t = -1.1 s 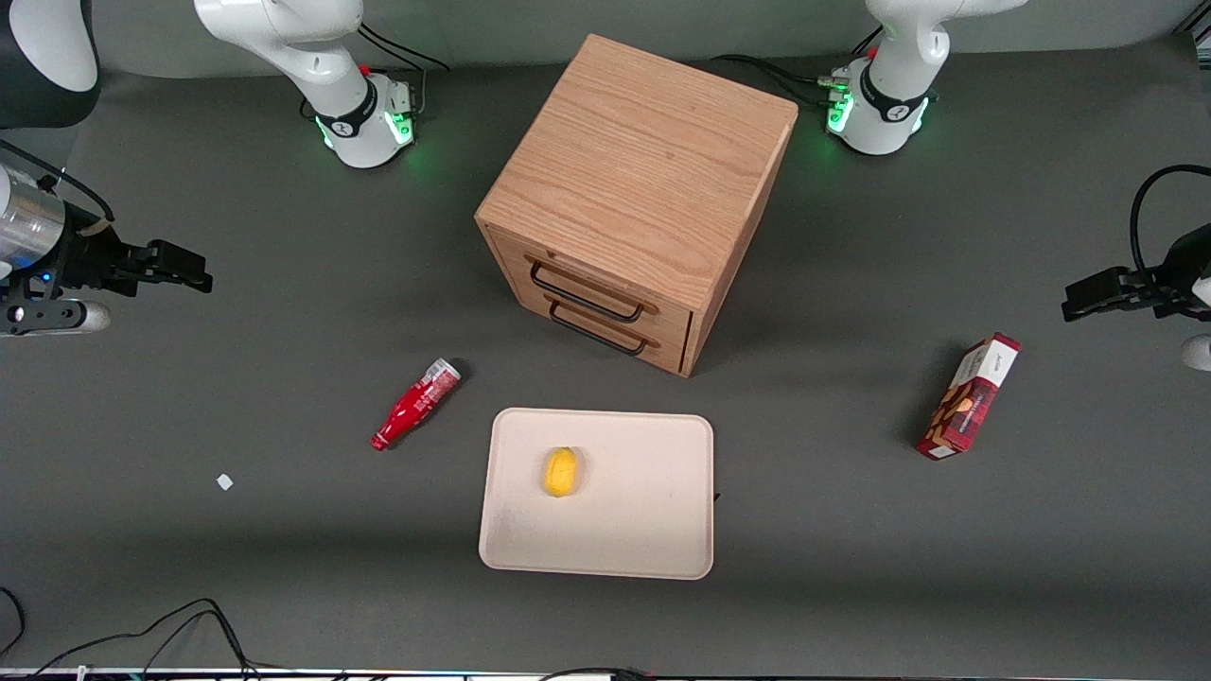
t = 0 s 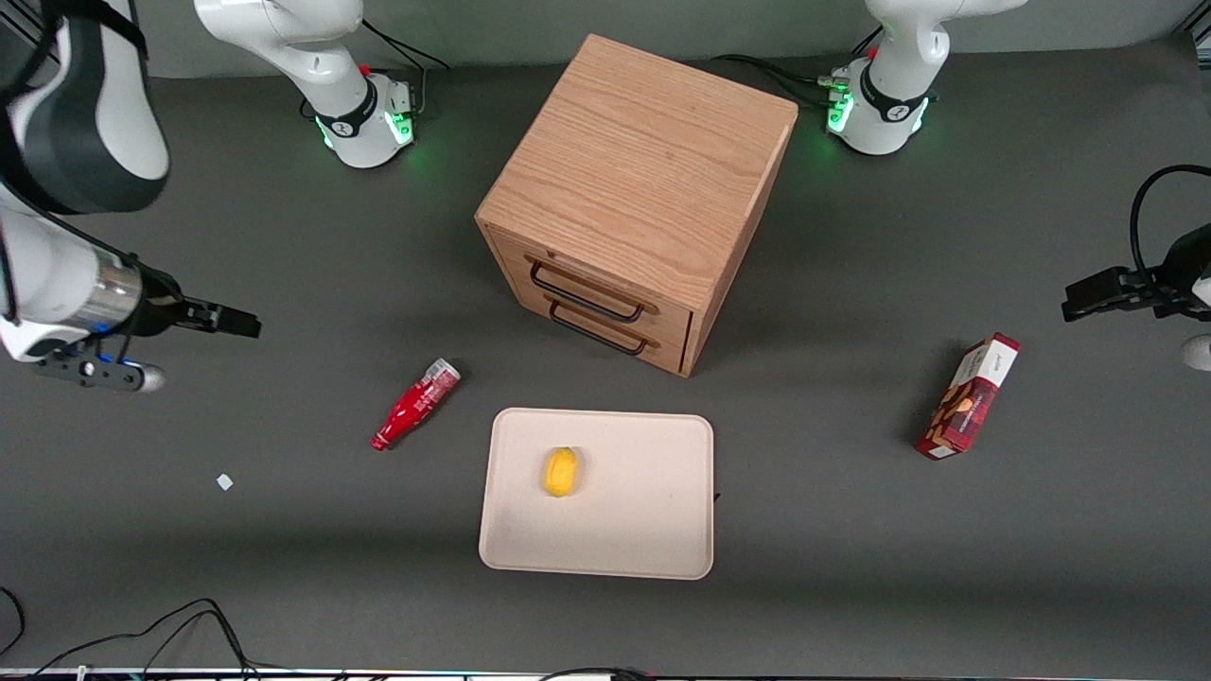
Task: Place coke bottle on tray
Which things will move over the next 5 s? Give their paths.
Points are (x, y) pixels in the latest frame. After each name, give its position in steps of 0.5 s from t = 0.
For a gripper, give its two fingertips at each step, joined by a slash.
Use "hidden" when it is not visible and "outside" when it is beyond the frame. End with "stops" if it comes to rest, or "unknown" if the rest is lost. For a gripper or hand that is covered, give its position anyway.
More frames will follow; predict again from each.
red coke bottle: (416, 403) (416, 403) (416, 403) (416, 403) (416, 403) (416, 403) (416, 403) (418, 406) (405, 403) (370, 383) (310, 376)
gripper: (198, 320)/(257, 331) (285, 346)/(334, 367) (337, 357)/(380, 383) (377, 372)/(416, 401) (401, 382)/(437, 410) (409, 384)/(443, 412) (411, 385)/(445, 413) (419, 394)/(439, 410) (406, 391)/(427, 407) (367, 367)/(392, 384) (301, 352)/(331, 371)

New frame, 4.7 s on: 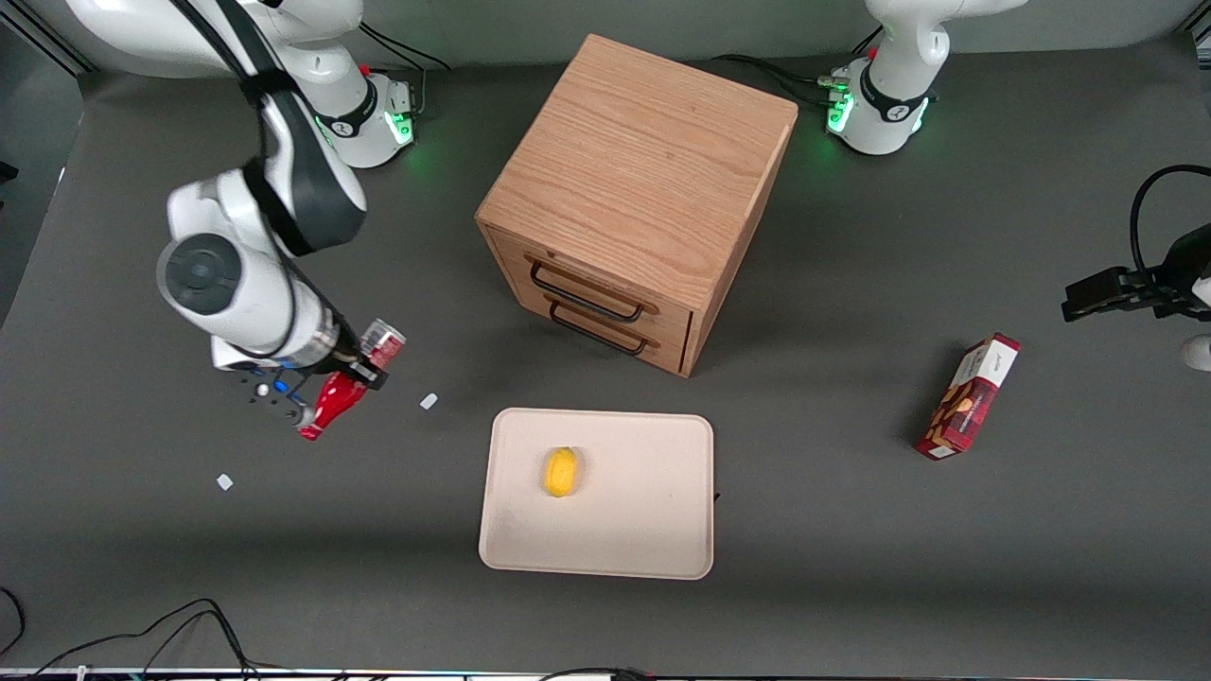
red coke bottle: (352, 378) (293, 375) (390, 448) (476, 490) (490, 489) (500, 489) (507, 488) (514, 486) stops
gripper: (351, 361)/(377, 379) (292, 356)/(323, 374) (382, 428)/(416, 439) (464, 474)/(495, 480) (481, 477)/(511, 479) (488, 477)/(517, 478) (477, 482)/(528, 483) (477, 482)/(529, 483) (476, 484)/(528, 485) (423, 466)/(480, 472) (313, 388)/(376, 392)

